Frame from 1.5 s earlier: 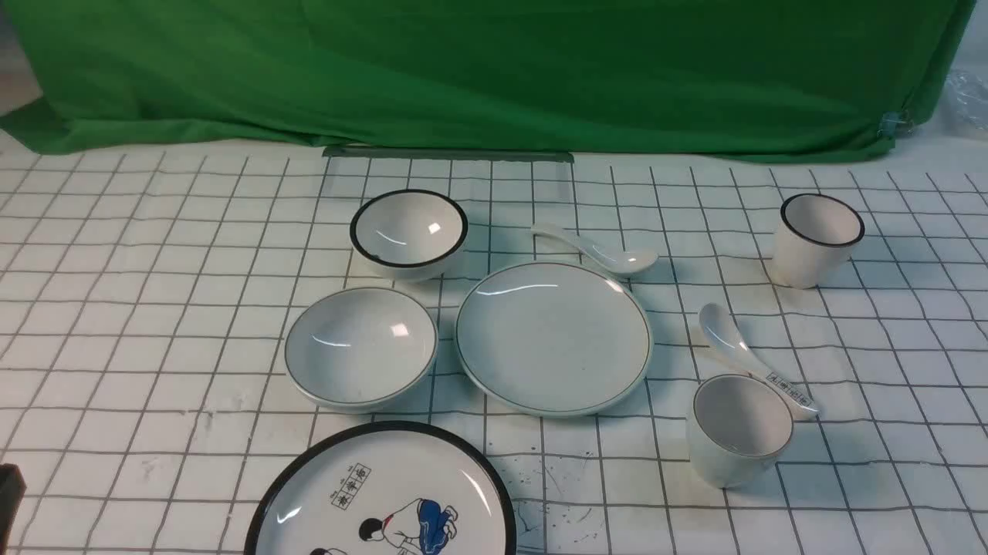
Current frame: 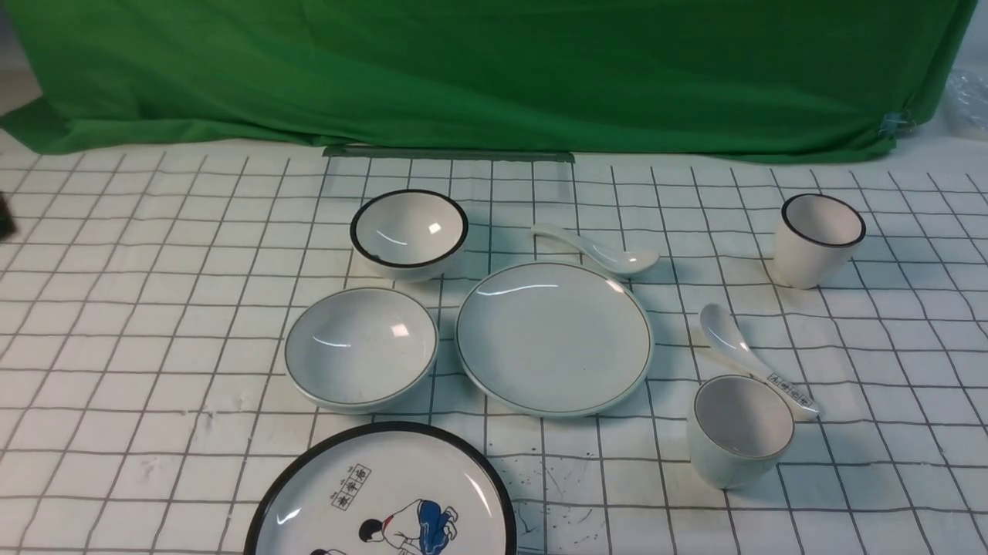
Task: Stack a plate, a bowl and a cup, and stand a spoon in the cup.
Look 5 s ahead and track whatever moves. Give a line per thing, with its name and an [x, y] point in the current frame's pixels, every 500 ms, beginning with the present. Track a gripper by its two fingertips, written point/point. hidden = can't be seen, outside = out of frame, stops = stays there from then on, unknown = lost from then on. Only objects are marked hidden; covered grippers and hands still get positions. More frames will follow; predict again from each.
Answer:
pale bowl with thin rim: [361, 350] [360, 350] [359, 350] [392, 327] [490, 301] [563, 318] [566, 323] stops
pale cup with thin rim: [739, 430] [739, 430] [739, 430] [739, 430] [739, 430] [740, 431] [735, 403] [682, 290] [569, 303] stops
robot's left gripper: outside [254, 290]/[255, 290] [277, 324]/[320, 323] [309, 344]/[315, 343] [474, 303]/[477, 302] [511, 324]/[515, 324] [504, 320]/[532, 316] [463, 206]/[465, 206] [427, 183]/[428, 183] [422, 170]/[422, 170] [427, 173]/[427, 173]
robot's right gripper: outside outside [943, 386]/[952, 385] [906, 376]/[920, 374] [890, 334]/[909, 331] [786, 382]/[834, 374] [764, 419]/[792, 413] [707, 254]/[715, 252] [591, 289]/[602, 286] [570, 164]/[613, 149] [570, 224]/[604, 206]

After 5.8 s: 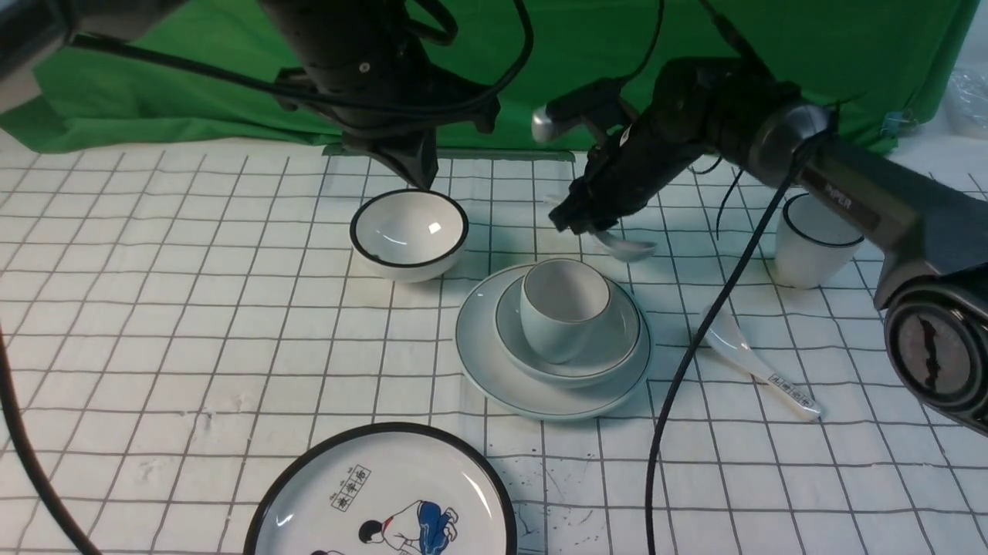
plain white spoon: [604, 237] [661, 104] [600, 117] [542, 182] [551, 197] [550, 241] [550, 260] stops
robot's left gripper: [428, 173]/[428, 173] [414, 132]/[414, 132] [374, 61]/[375, 61] [357, 78]/[358, 79] [352, 77]/[352, 78] [352, 78]/[352, 78] [349, 78]/[350, 78] [322, 43]/[322, 43] [147, 286]/[148, 286] [100, 359]/[100, 359] [95, 371]/[96, 371]
robot's right gripper: [575, 218]/[588, 210] outside [571, 114]/[592, 108] [511, 176]/[532, 168] [535, 190]/[556, 184] [521, 214]/[543, 206] [538, 209]/[565, 197] outside outside outside outside

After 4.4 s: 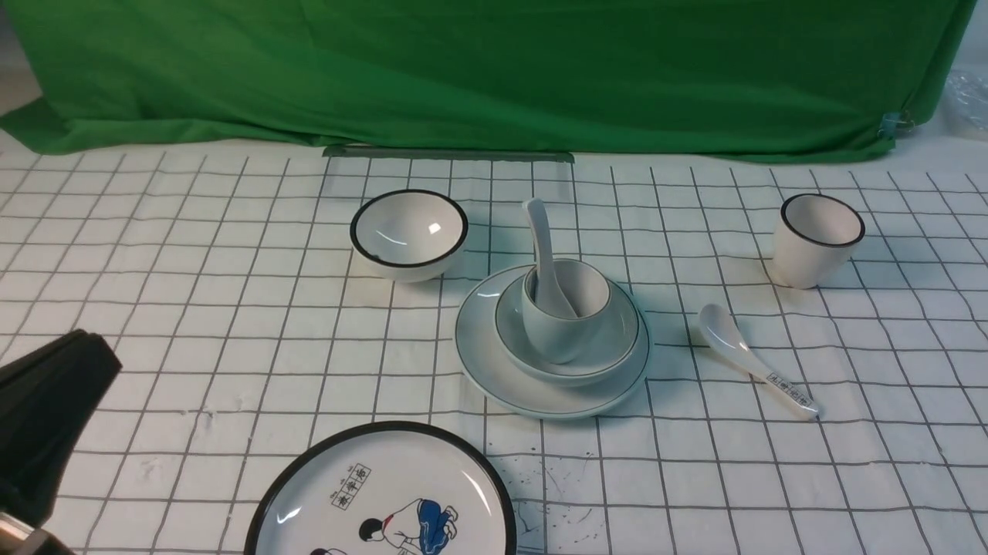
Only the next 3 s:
robot's left gripper: [95, 352]/[95, 352] [105, 366]/[105, 366] outside [5, 488]/[5, 488] stops

